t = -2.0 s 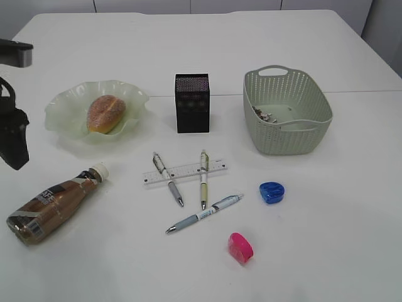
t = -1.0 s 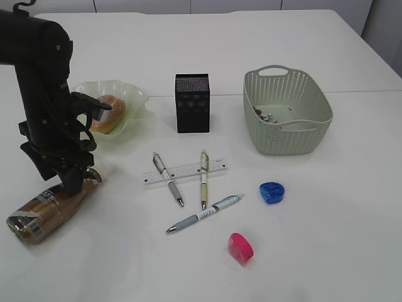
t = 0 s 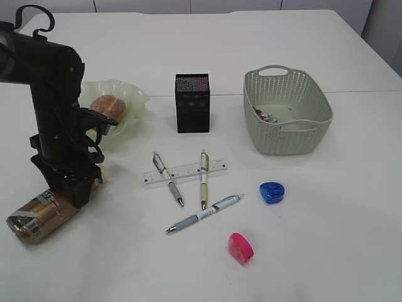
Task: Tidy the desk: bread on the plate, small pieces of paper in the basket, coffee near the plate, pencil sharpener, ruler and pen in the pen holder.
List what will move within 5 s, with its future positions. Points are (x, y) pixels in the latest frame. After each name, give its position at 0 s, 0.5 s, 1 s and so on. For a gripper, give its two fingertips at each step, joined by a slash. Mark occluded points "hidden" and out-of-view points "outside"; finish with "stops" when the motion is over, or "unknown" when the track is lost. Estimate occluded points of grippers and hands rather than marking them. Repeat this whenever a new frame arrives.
brown coffee bottle: (55, 205) (55, 205) (55, 205) (54, 204) (51, 203) (48, 187) (42, 164) (34, 142) (47, 125) (61, 138) (69, 137)
robot's left gripper: (67, 189)/(87, 204) (66, 188)/(89, 204) (68, 186)/(91, 203) (68, 192)/(90, 209) (72, 196)/(82, 204) (75, 179)/(87, 185) (63, 165)/(77, 170) (43, 125)/(59, 129) (52, 104)/(69, 106) (68, 125)/(84, 127) (78, 130)/(93, 133)

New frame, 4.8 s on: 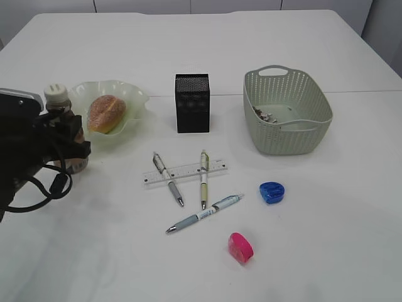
brown coffee bottle: (67, 131) (72, 144) (71, 144) (68, 145) stops
robot's left gripper: (73, 118)/(88, 120) (79, 131)/(93, 134) (74, 130)/(95, 134) (69, 131)/(91, 134) (61, 127)/(89, 129) (56, 103)/(85, 105) (39, 84)/(70, 87) (8, 114)/(41, 120) outside outside outside
robot's right gripper: outside outside outside outside outside outside outside outside outside (346, 102)/(384, 98) (264, 185)/(297, 171)

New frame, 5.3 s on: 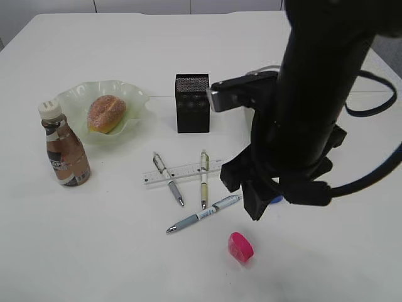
pink pencil sharpener: (241, 247) (241, 247) (241, 247) (241, 247) (241, 248) (242, 247) (242, 244) (220, 194) (199, 96) (190, 52) (197, 53)
robot's right gripper: (253, 213)/(284, 198) (233, 223)/(257, 206) (230, 250)/(253, 232) (230, 261)/(252, 243) (227, 257)/(249, 240) (229, 264)/(251, 246) (236, 257)/(245, 250) (217, 212)/(227, 206) (193, 89)/(204, 84) (191, 66)/(201, 61) (187, 56)/(196, 53)

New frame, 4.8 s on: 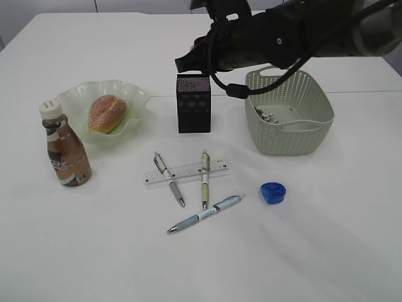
robot's right gripper: (194, 61)/(204, 58) (188, 57)/(197, 55) (190, 65)/(199, 64) (189, 68)/(199, 66) (185, 64)/(199, 61) (194, 45)/(210, 43) (222, 40)/(247, 40) (241, 83)/(270, 81) (268, 157)/(300, 151) (290, 165)/(320, 154) (275, 187)/(304, 178)

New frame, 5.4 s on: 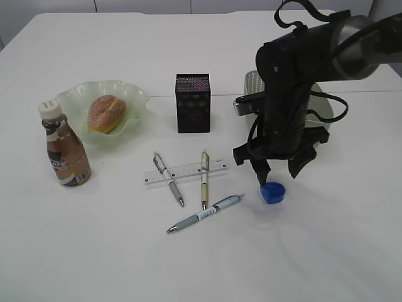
blue pencil sharpener: (272, 192) (272, 192) (272, 192) (272, 192) (272, 192) (272, 192) (271, 192) (264, 188) (240, 166) (218, 103) (198, 45)
robot's right gripper: (264, 183)/(291, 175) (261, 188)/(288, 180) (260, 194)/(287, 186) (259, 194)/(285, 186) (259, 197)/(285, 189) (258, 198)/(284, 191) (261, 197)/(281, 191) (256, 188)/(275, 182) (229, 190)/(246, 183) (205, 120)/(223, 115) (189, 41)/(207, 38)

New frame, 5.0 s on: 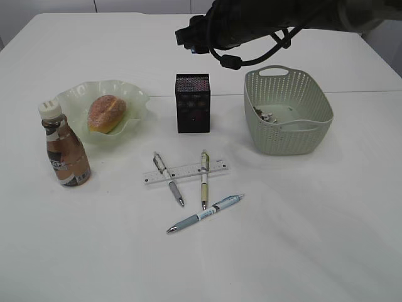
robot's right gripper: (189, 46)/(207, 42) (187, 45)/(204, 42) (187, 61)/(204, 57) (187, 64)/(203, 60) (187, 63)/(203, 60) (186, 63)/(204, 59) (186, 58)/(205, 55) (186, 61)/(205, 58) (186, 67)/(205, 64) (185, 77)/(206, 73) (184, 81)/(204, 77)

